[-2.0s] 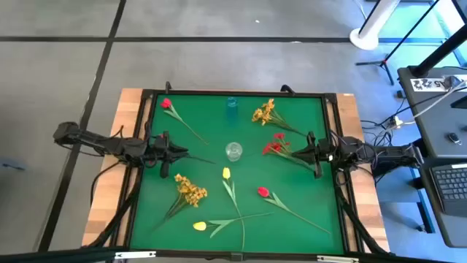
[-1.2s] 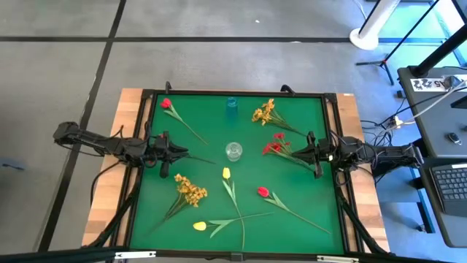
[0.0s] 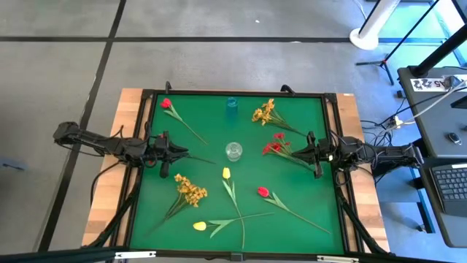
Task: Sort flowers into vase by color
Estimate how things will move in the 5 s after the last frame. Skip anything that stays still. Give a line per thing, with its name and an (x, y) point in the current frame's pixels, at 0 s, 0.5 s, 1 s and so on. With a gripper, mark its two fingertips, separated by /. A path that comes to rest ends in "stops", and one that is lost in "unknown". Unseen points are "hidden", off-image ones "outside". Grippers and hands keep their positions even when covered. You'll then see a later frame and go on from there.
robot's right gripper: (292, 156)/(292, 155) (292, 156)/(292, 155) (292, 156)/(292, 155) (292, 156)/(292, 155) (292, 156)/(292, 155) (292, 154)/(292, 154) (297, 143)/(297, 142) (292, 132)/(292, 132) (284, 136)/(285, 135) (293, 156)/(298, 148) (290, 160)/(296, 153)

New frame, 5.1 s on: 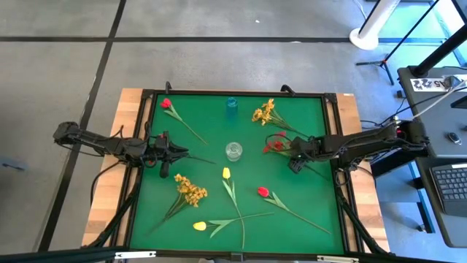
bunch of small red flowers: (287, 152) (284, 151) (268, 145) (256, 125) (260, 91) (251, 81) (242, 72) (234, 66) (232, 75) (230, 85) (228, 92)
robot's right gripper: (291, 160)/(297, 153) (290, 160)/(292, 157) (266, 153)/(267, 152) (251, 127)/(251, 127) (249, 100)/(250, 99) (234, 76)/(234, 75) (229, 70)/(230, 70) (229, 71)/(229, 70) (226, 74)/(226, 74) (225, 81)/(226, 78) (231, 94)/(235, 85)

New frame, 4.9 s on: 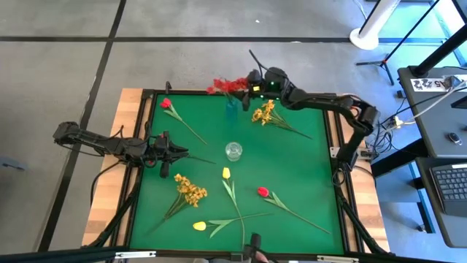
bunch of small yellow flowers: (274, 118) (274, 118) (274, 118) (274, 118) (274, 118) (274, 118) (275, 118) (276, 118) (266, 111) (277, 126) (241, 127)
robot's right gripper: (229, 91)/(232, 83) (252, 108)/(256, 99) (270, 134)/(275, 126) (270, 139)/(275, 131) (273, 139)/(278, 130) (278, 127)/(285, 119) (286, 130)/(292, 124) (286, 132)/(286, 131) (272, 130)/(272, 129) (267, 140)/(267, 140) (238, 142)/(238, 141)

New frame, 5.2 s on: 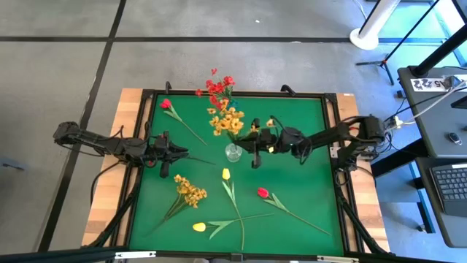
bunch of small yellow flowers: (229, 127) (226, 128) (223, 131) (218, 136) stops
robot's right gripper: (232, 141)/(232, 140) (229, 141)/(229, 140) (228, 144)/(229, 139) (234, 151)/(235, 141) (260, 176)/(260, 166) (284, 202)/(286, 192) (287, 213)/(288, 203) (286, 210)/(288, 201) (289, 200)/(289, 199) (282, 207)/(283, 199) (284, 213)/(286, 200)

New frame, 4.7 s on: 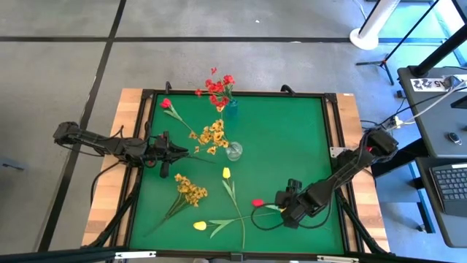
red tulip: (282, 209) (283, 208) (280, 188) (275, 146) (269, 104) (260, 79) (247, 81) (234, 82) (233, 89) (229, 91) (228, 92)
robot's right gripper: (282, 213)/(284, 200) (286, 208)/(288, 201) (278, 186)/(278, 185) (264, 163)/(264, 162) (264, 105)/(264, 104) (247, 82)/(247, 82) (237, 73)/(237, 73) (234, 81)/(234, 80) (234, 90)/(234, 83) (244, 95)/(243, 88) (252, 121)/(251, 111)

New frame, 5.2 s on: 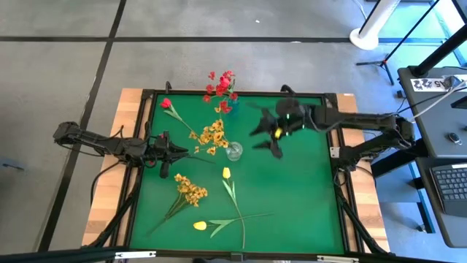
bunch of small red flowers: (173, 155) (173, 155) (173, 155) (173, 155) (173, 155) (173, 155) (173, 155) (173, 155) (169, 154) (160, 158) (157, 164)
robot's left gripper: (188, 152)/(188, 155) (188, 149)/(188, 152) (188, 148)/(188, 152) (183, 139)/(188, 146) (178, 149)/(184, 154) (176, 155)/(183, 160) (180, 148)/(184, 157) (177, 151)/(181, 160) (174, 150)/(177, 157) (165, 149)/(165, 149) (168, 167)/(168, 167)
robot's right gripper: (252, 147)/(249, 136) (251, 172)/(249, 159) (250, 171)/(249, 158) (249, 171)/(248, 158) (250, 171)/(248, 158) (249, 169)/(248, 156) (250, 169)/(249, 157) (250, 169)/(249, 157) (250, 170)/(249, 157) (250, 170)/(249, 157) (248, 174)/(245, 160)

